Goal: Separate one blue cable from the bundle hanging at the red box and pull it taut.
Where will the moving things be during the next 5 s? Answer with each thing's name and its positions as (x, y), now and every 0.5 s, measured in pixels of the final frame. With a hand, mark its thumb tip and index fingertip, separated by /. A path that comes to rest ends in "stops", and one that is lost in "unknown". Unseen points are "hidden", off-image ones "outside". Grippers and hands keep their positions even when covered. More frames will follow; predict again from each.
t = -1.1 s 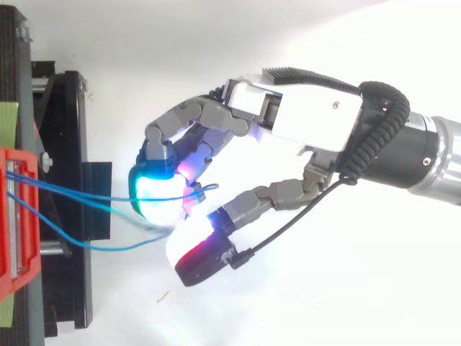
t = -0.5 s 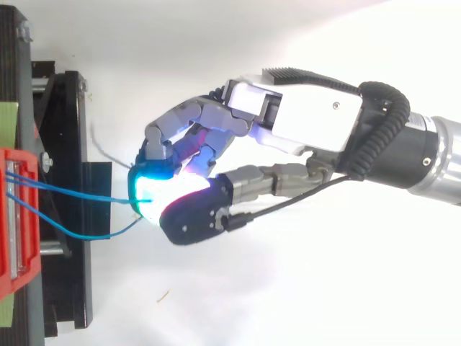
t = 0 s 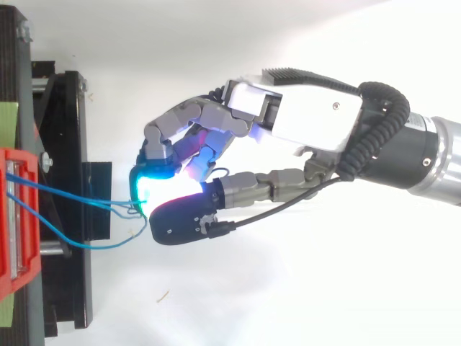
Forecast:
blue cable: (120, 203) (122, 204) (124, 206) (124, 210) (124, 206) (126, 201) (126, 199) (127, 200) (127, 202) stops
robot hand with glowing fingertips: (151, 218)/(158, 216) (152, 220)/(158, 215) (154, 223)/(157, 216) (163, 231)/(154, 223) (169, 225)/(156, 226) (177, 216)/(161, 228) (180, 212)/(166, 227) (182, 210)/(174, 224) (182, 213)/(174, 226) (182, 216)/(174, 228) (182, 217)/(174, 228)

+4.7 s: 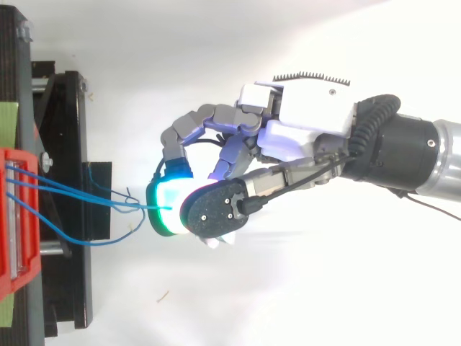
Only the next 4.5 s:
robot's hand: (219, 228) (223, 228) (233, 227) (260, 199) (260, 196) stops

